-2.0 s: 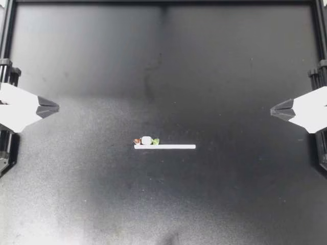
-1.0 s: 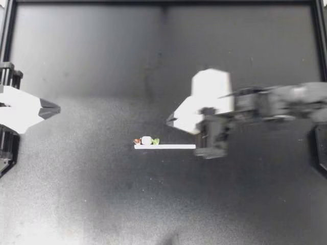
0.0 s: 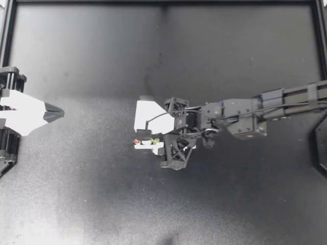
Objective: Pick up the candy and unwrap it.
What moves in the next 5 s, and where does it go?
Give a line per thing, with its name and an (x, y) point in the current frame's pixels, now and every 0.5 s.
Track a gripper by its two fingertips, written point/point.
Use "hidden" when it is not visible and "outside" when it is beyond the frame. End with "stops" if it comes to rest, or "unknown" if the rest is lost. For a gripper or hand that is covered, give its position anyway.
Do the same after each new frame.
red, white and green candy wrapper: (147, 141) (146, 140) (145, 138) (145, 134) (149, 126) (144, 126) (142, 127) (142, 126) (143, 125) (145, 122) (147, 119)
robot's left gripper: (51, 110)/(51, 113) (52, 111)/(52, 114) (52, 112)/(52, 115) (70, 115)/(70, 122) (101, 108)/(100, 136) (120, 108)/(119, 135) (122, 107)/(122, 134) (124, 112)/(124, 130) (126, 120)/(126, 121) (118, 119)/(118, 119) (121, 117)/(121, 117)
robot's right gripper: (157, 152)/(159, 128) (159, 150)/(161, 132) (162, 143)/(162, 141) (159, 134)/(159, 134) (167, 126)/(167, 126) (162, 128)/(162, 128) (160, 128)/(160, 128) (160, 127)/(160, 127) (161, 127)/(161, 127) (168, 125)/(168, 125) (167, 122)/(167, 122)

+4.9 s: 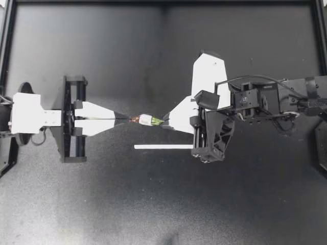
pale white candy: hidden (149, 114) (150, 115) (151, 115) (152, 116) (152, 116) (151, 116) (151, 116) (150, 118) (149, 119) (146, 132)
robot's left gripper: (119, 117)/(119, 117) (129, 116)/(129, 116) (120, 115)/(120, 115) (130, 114)/(130, 114) (129, 113)/(129, 113) (128, 113)/(128, 113) (128, 113)/(128, 113) (128, 113)/(128, 113) (126, 114)/(126, 114) (125, 100)/(126, 134) (138, 95)/(141, 125)
robot's right gripper: (169, 123)/(169, 123) (165, 123)/(165, 123) (173, 123)/(173, 123) (167, 123)/(167, 123) (168, 137)/(170, 113) (167, 125)/(170, 94) (157, 126)/(160, 95) (157, 121)/(159, 106) (159, 113)/(159, 113) (160, 114)/(160, 114) (160, 122)/(160, 122)

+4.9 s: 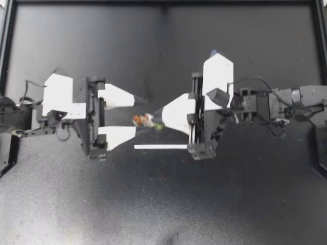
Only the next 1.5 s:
red, white and green candy wrapper: (148, 121) (154, 124) (158, 113) (159, 114)
pale white candy: (148, 120) (135, 180) (34, 234) hidden
robot's left gripper: (137, 98)/(139, 129) (143, 92)/(146, 121) (133, 92)/(136, 117) (133, 105)/(133, 109)
robot's right gripper: (160, 119)/(160, 119) (166, 121)/(166, 121) (170, 113)/(170, 113) (171, 115)/(172, 112)

